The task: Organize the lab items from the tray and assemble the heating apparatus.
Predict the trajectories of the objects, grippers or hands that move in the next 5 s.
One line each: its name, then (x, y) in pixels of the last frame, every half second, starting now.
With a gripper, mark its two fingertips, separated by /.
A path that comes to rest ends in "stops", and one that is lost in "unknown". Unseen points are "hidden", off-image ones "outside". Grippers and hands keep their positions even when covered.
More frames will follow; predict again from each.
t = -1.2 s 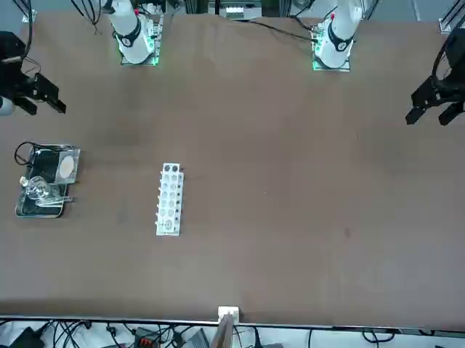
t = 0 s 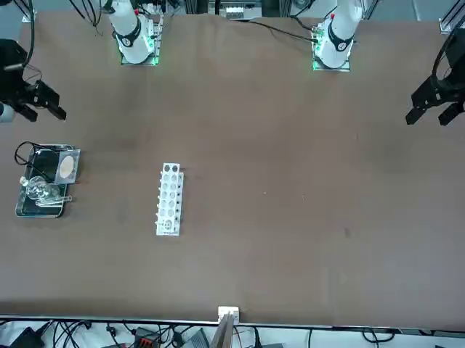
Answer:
left gripper: (64, 118)/(34, 120) (50, 135)/(23, 138) (35, 152)/(11, 155) (21, 168)/(0, 173) (26, 174)/(9, 186) (31, 180)/(18, 200) (40, 184)/(30, 210) (60, 182)/(53, 209) (66, 186)/(59, 212) (73, 190)/(66, 212) (74, 188)/(69, 210)

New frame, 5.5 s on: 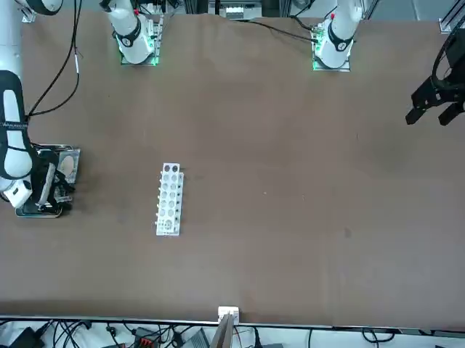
clear glass test tube: (54, 201) (54, 200) (52, 203) (49, 205) (46, 208) (45, 208) (50, 207) (63, 210) (80, 214) (99, 215) (118, 216)
left gripper: (74, 189)/(70, 207) (73, 192)/(70, 204) (68, 197)/(66, 208) (63, 201)/(61, 212) (58, 206)/(57, 216) (58, 206)/(56, 216) (65, 205)/(62, 216) (78, 207)/(74, 220) (93, 211)/(88, 224) (108, 209)/(104, 223) (123, 208)/(119, 222)

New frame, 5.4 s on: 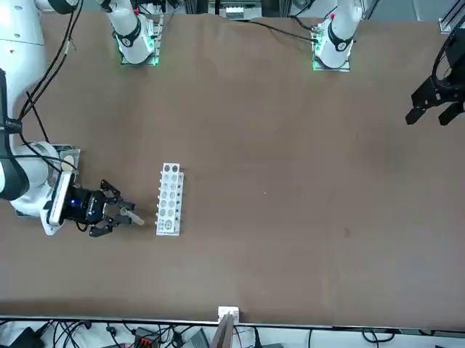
clear glass test tube: (133, 217) (144, 217) (157, 220) (158, 226) (158, 227) (159, 224) (161, 221) stops
left gripper: (134, 207)/(131, 221) (143, 205)/(140, 220) (156, 210)/(153, 224) (158, 215)/(155, 229) (158, 216)/(155, 230) (160, 214)/(157, 228) (162, 211)/(159, 225) (160, 209)/(158, 223) (160, 208)/(158, 222) stops

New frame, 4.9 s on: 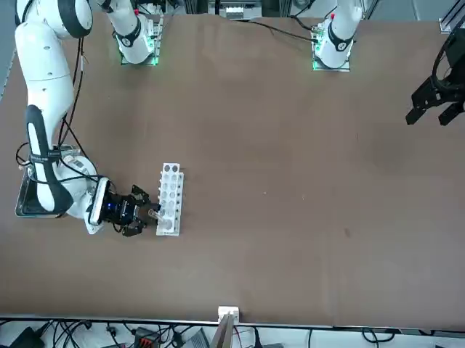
left gripper: (160, 207)/(158, 222) (160, 202)/(155, 228) (155, 202)/(150, 230) (127, 196)/(122, 225) (99, 191)/(94, 221) (72, 184)/(65, 214) (43, 182)/(30, 206) (25, 192)/(14, 202) (21, 196)/(18, 199) (26, 194)/(23, 193) (29, 189)/(26, 187)

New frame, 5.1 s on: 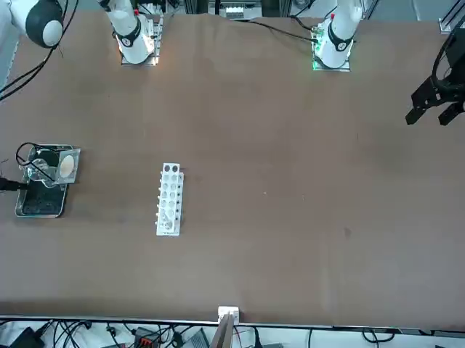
left gripper: (29, 187)/(26, 186) (31, 183)/(28, 182) (33, 178)/(30, 179) (32, 175)/(29, 177) (34, 173)/(31, 175) (35, 172)/(32, 174) (37, 170)/(34, 173) (38, 169)/(35, 172) (38, 168)/(35, 171) stops

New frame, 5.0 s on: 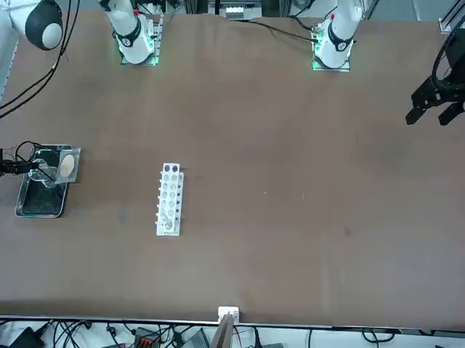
glass alcohol lamp: (42, 172) (42, 172) (42, 172) (41, 172) (40, 174) (39, 176) (37, 181) (34, 184) (33, 186) (64, 182) (95, 179)
left gripper: (39, 165)/(36, 169) (39, 166)/(36, 169) (38, 166)/(35, 170) (38, 166)/(35, 170) (37, 168)/(34, 171) (35, 170)/(32, 173) (31, 173)/(28, 176) (29, 177)/(27, 180) (32, 182)/(30, 184) (64, 177)/(61, 180) (96, 173)/(93, 176)

